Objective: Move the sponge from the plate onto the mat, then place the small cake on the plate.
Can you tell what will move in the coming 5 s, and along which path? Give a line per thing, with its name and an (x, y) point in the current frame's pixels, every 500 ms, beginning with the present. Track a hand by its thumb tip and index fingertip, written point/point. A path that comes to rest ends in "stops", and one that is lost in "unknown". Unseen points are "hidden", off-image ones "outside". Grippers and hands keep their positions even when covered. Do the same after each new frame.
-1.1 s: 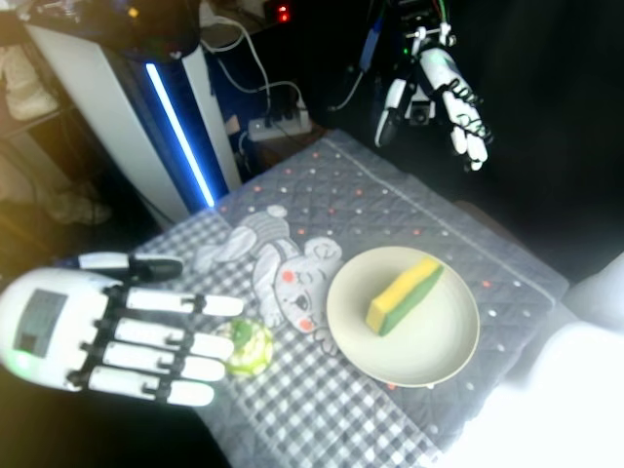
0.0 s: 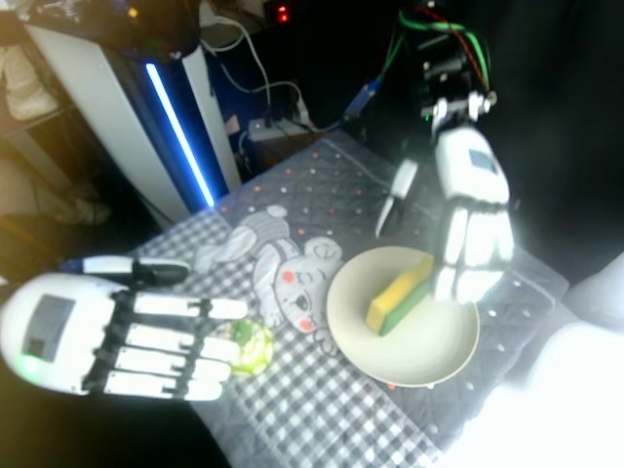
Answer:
yellow and green sponge: (404, 295) (393, 258) (383, 220) (361, 187) (343, 189) (343, 202) (351, 217) stops
left robot hand: (188, 272)/(247, 310) (191, 269)/(250, 308) (193, 265)/(253, 306) (194, 269)/(253, 308) (194, 276)/(253, 312) (199, 271)/(262, 301) (211, 261)/(287, 285) (227, 296)/(315, 320) (217, 321)/(298, 337) (236, 315)/(288, 326) (321, 281)/(371, 293)
right robot hand: (378, 235)/(441, 299) (380, 211)/(422, 266) (381, 188)/(402, 232) (367, 164)/(373, 199) (346, 170)/(355, 207) (331, 169)/(359, 208) (321, 150)/(375, 180) (323, 143)/(391, 161) (326, 144)/(395, 163) (329, 146)/(399, 167) (336, 148)/(404, 165)

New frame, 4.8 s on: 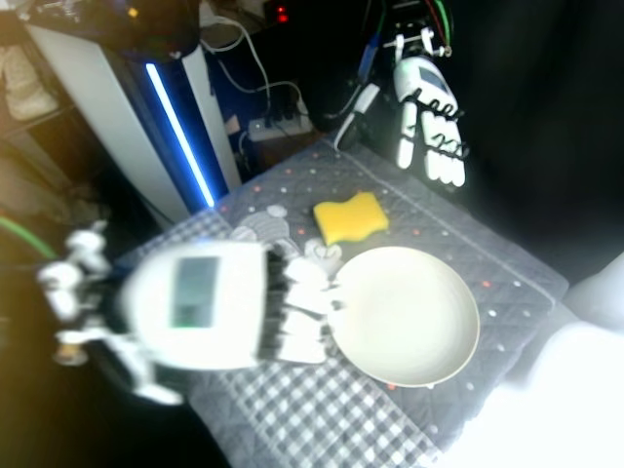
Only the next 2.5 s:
left robot hand: (285, 273)/(340, 292) (375, 292)/(417, 295) (383, 295)/(429, 302) (395, 271)/(482, 286) (297, 257)/(389, 267) (200, 243)/(297, 248)
right robot hand: (337, 149)/(403, 168) (333, 145)/(407, 160) (338, 151)/(410, 165) (338, 154)/(409, 165) (348, 138)/(432, 129) (359, 122)/(454, 92)

